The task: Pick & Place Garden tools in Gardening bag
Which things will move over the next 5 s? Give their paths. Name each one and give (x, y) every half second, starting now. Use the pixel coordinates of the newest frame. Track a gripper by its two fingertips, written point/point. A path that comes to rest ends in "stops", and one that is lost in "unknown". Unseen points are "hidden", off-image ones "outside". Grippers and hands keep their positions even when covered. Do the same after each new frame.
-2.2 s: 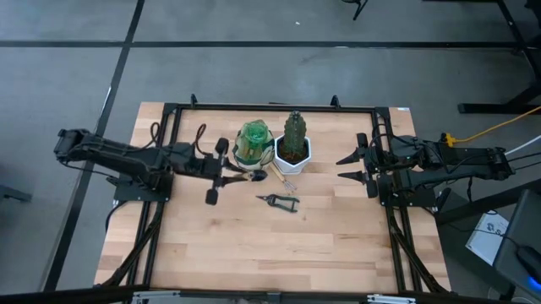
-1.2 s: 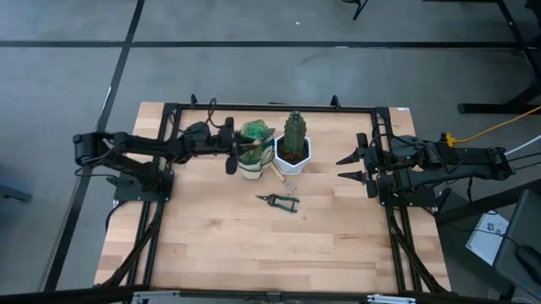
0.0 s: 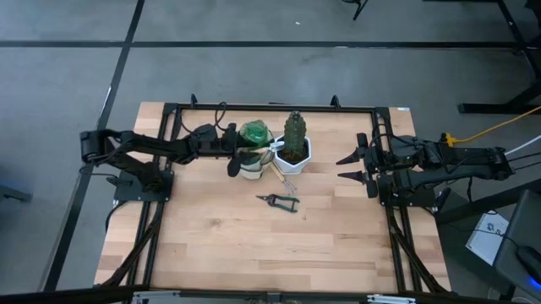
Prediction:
small trowel with wooden handle: (266, 149) (264, 149) (266, 148) (251, 135) (239, 143) (239, 146) (240, 149) hidden hidden hidden hidden
left gripper: (261, 155)/(260, 149) (257, 155)/(256, 149) (259, 154)/(258, 148) (239, 140)/(238, 134) (227, 145)/(227, 139) (232, 148)/(232, 142) (230, 152)/(231, 140) (231, 154)/(232, 141) (232, 154)/(232, 144) (246, 179)/(247, 172) (262, 197)/(264, 190)

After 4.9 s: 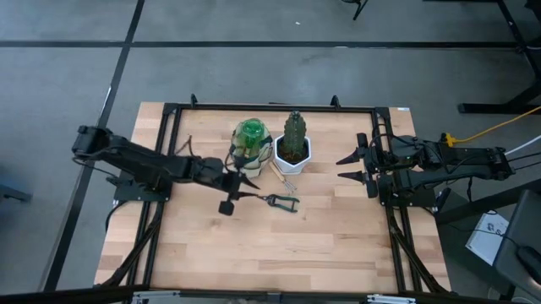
cream and green gardening bag: (251, 149) (251, 149) (251, 148) (241, 147) (234, 145) (228, 142) stops
left gripper: (258, 195)/(260, 188) (276, 205)/(281, 197) (272, 204)/(275, 194) (249, 195)/(251, 184) (249, 193)/(251, 185) (256, 193)/(257, 189) (270, 215)/(272, 207) (284, 220)/(288, 207) (278, 212)/(282, 198) (279, 210)/(281, 202) (279, 209)/(279, 203)

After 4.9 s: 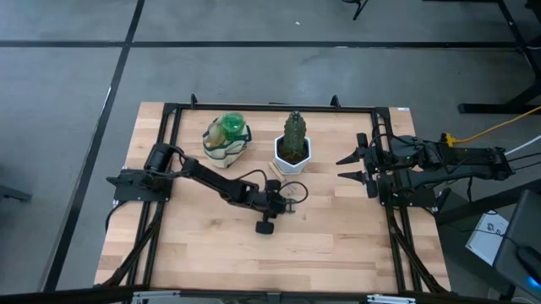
dark green pruning shears: (277, 204) (271, 209) (258, 203) (246, 186) (234, 170) (226, 154) (224, 141) (221, 131) (218, 122) stops
left gripper: (279, 208)/(280, 202) (277, 212)/(278, 206) (265, 210)/(265, 205) (254, 194)/(254, 190) (243, 178)/(243, 174) (234, 163)/(234, 158) (229, 147)/(228, 142) (226, 135)/(224, 131) (223, 125)/(221, 121) (224, 124)/(222, 120) (227, 129)/(225, 124)

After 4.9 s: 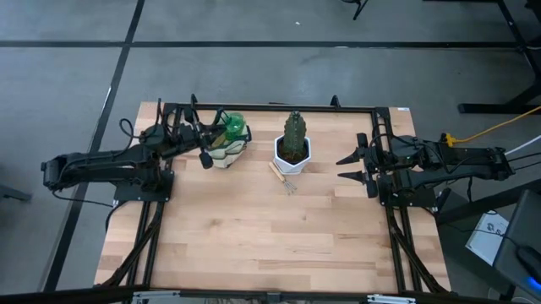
dark green pruning shears: (220, 123) (222, 121) (224, 119) (225, 117) (226, 115) (227, 115) (227, 117) (223, 121) (220, 122) (221, 127) (221, 130)
left gripper: (227, 129)/(225, 125) (228, 126)/(227, 122) (230, 122)/(229, 118) (231, 120)/(229, 116) (231, 117)/(230, 113) (233, 117)/(231, 113) (233, 120)/(231, 116) (229, 123)/(227, 119) (226, 126)/(224, 122) (228, 130)/(226, 127) (229, 133)/(227, 129)

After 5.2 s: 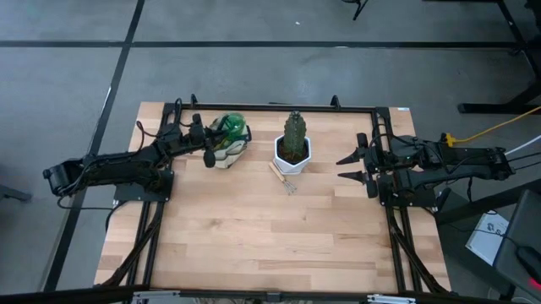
dark green pruning shears: (221, 131) (222, 134) (221, 134) (220, 133) (218, 133) (219, 135) (221, 136) (223, 137) (232, 144) (248, 161) (256, 170)
left gripper: (229, 133)/(227, 130) (228, 138)/(227, 133) (227, 137)/(226, 133) (226, 137)/(225, 133) (225, 137)/(223, 131) (227, 140)/(224, 129) (229, 143)/(226, 129) (232, 147)/(228, 129) (238, 157)/(235, 138) (251, 173)/(251, 157) (255, 181)/(258, 168)

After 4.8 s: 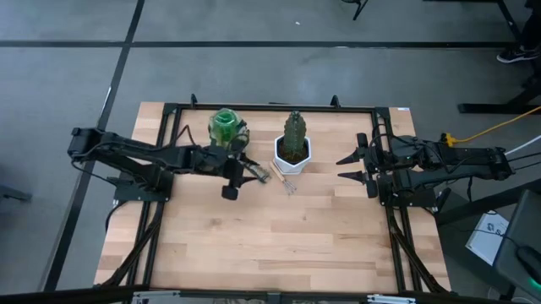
dark green pruning shears: (255, 170) (258, 170) (259, 171) (258, 172) (254, 169) (245, 158) (233, 148) (222, 141) (215, 133) (211, 125) (215, 121)
left gripper: (258, 178)/(260, 165) (250, 185)/(256, 172) (253, 182)/(260, 170) (255, 179)/(260, 171) (254, 173)/(257, 168) (248, 164)/(249, 159) (238, 155)/(238, 150) (231, 148)/(231, 143) (224, 139)/(222, 134) (218, 130)/(216, 126) (222, 126)/(220, 122)

